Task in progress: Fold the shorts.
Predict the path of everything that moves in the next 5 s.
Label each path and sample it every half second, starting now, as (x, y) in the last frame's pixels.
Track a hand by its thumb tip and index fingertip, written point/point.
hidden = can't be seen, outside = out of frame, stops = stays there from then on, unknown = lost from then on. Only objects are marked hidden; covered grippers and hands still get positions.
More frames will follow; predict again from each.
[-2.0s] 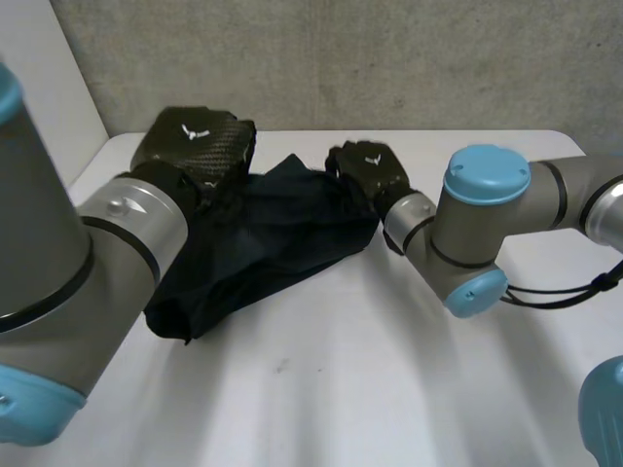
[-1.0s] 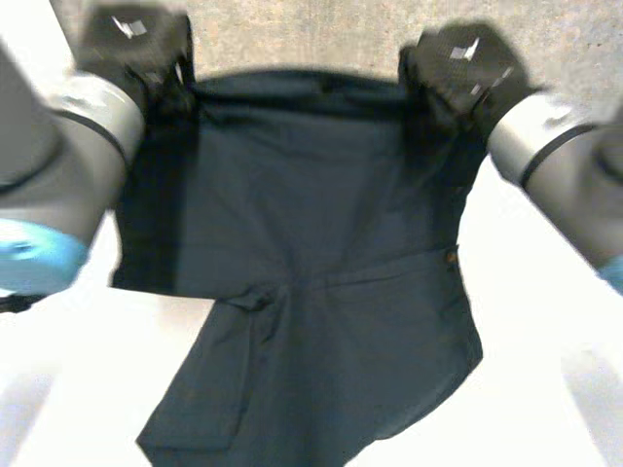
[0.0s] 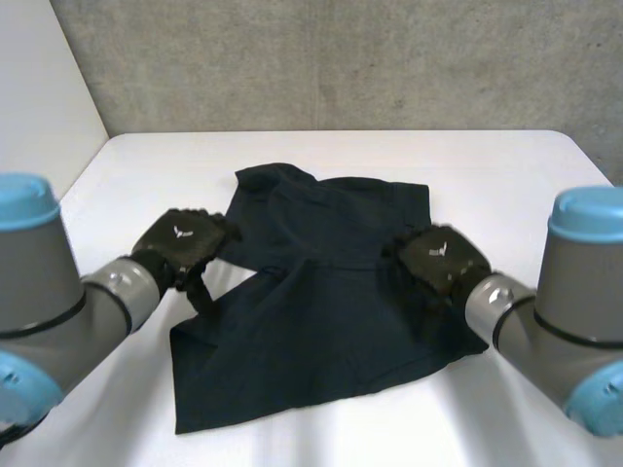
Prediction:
dark shorts: (319, 299) (318, 298) (318, 298) (313, 295) (312, 294) (310, 293) (306, 291) stops
left robot hand: (208, 312)/(239, 236) (204, 316)/(232, 255) (200, 320)/(225, 273) (191, 301)/(204, 275) (195, 313)/(211, 278) (192, 311)/(209, 274) (175, 280)/(184, 257) (177, 294)/(186, 268) (182, 286)/(194, 262) (155, 261)/(162, 240) (162, 284)/(176, 241)
right robot hand: (419, 313)/(385, 254) (423, 337)/(390, 272) (427, 361)/(396, 290) (428, 371)/(398, 297) (428, 373)/(399, 299) (427, 375)/(399, 300) (427, 375)/(400, 300) (427, 375)/(401, 302) (427, 375)/(401, 302) (429, 374)/(402, 302) (442, 373)/(411, 303)

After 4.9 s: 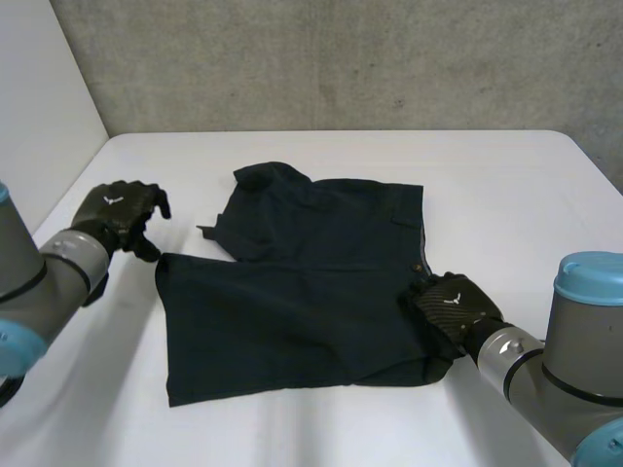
dark shorts: (304, 288) (304, 288) (304, 288) (308, 291) (314, 292) (321, 288) (321, 295) (319, 302) (317, 303) (309, 282) (304, 139)
left robot hand: (154, 257)/(167, 216) (186, 371)/(202, 322) (198, 407)/(215, 365) (192, 391)/(208, 363) (199, 348)/(214, 328) (229, 265)/(242, 243) (236, 250)/(248, 230) (229, 269)/(243, 246) (216, 284)/(230, 263) (174, 288)/(187, 270) (147, 111)/(158, 101)
right robot hand: (435, 371)/(406, 302) (462, 380)/(427, 309) (463, 369)/(434, 314) (456, 360)/(435, 327) (458, 347)/(438, 318) (465, 308)/(440, 266) (453, 330)/(429, 255) (420, 386)/(401, 298) (433, 364)/(417, 316) (450, 313)/(429, 282) (450, 126)/(434, 106)

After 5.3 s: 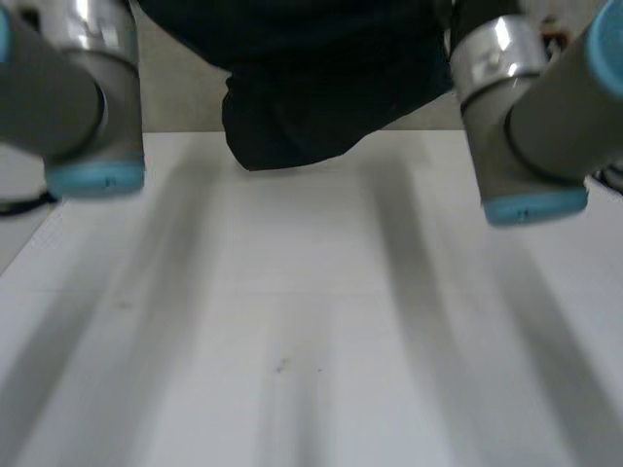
dark shorts: (302, 54) (305, 244) (316, 312) (321, 283) (315, 200) (310, 117) (315, 190) (321, 264) (327, 338) stops
left robot hand: (131, 5)/(141, 0) (184, 288)/(194, 267) (184, 381)/(197, 358) (196, 328)/(209, 304) (192, 228)/(204, 206) (189, 128)/(199, 107) (207, 176)/(222, 146) (225, 224)/(245, 185) (243, 272)/(269, 224) (213, 277)/(233, 245) (185, 281)/(200, 233)
right robot hand: (450, 15)/(438, 0) (413, 279)/(396, 253) (444, 365)/(425, 340) (447, 326)/(430, 301) (439, 229)/(423, 201) (431, 131)/(417, 102) (437, 224)/(420, 196) (444, 317)/(423, 290) (450, 411)/(426, 383) (450, 410)/(426, 383) (448, 396)/(426, 368)

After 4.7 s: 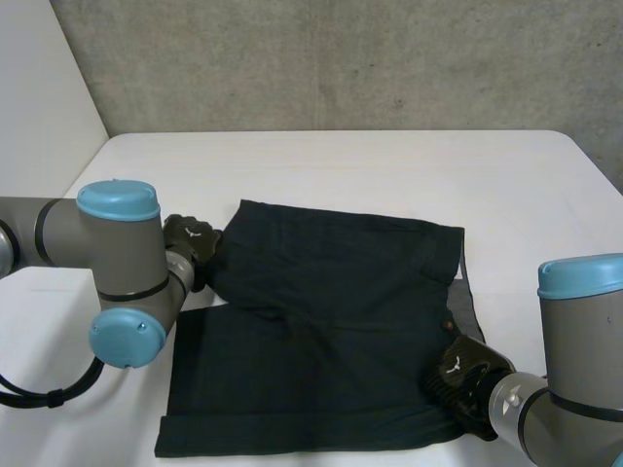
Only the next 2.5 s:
dark shorts: (323, 336) (323, 335) (325, 324) (333, 286) (336, 268) (339, 250)
left robot hand: (201, 279)/(218, 253) (180, 314)/(196, 259) (190, 411)/(211, 364) (225, 271)/(242, 241) (232, 255)/(252, 221) (238, 238)/(263, 201)
right robot hand: (450, 410)/(426, 382) (448, 388)/(426, 361) (448, 355)/(427, 330) (444, 281)/(426, 251) (452, 292)/(435, 249) (459, 304)/(443, 248)

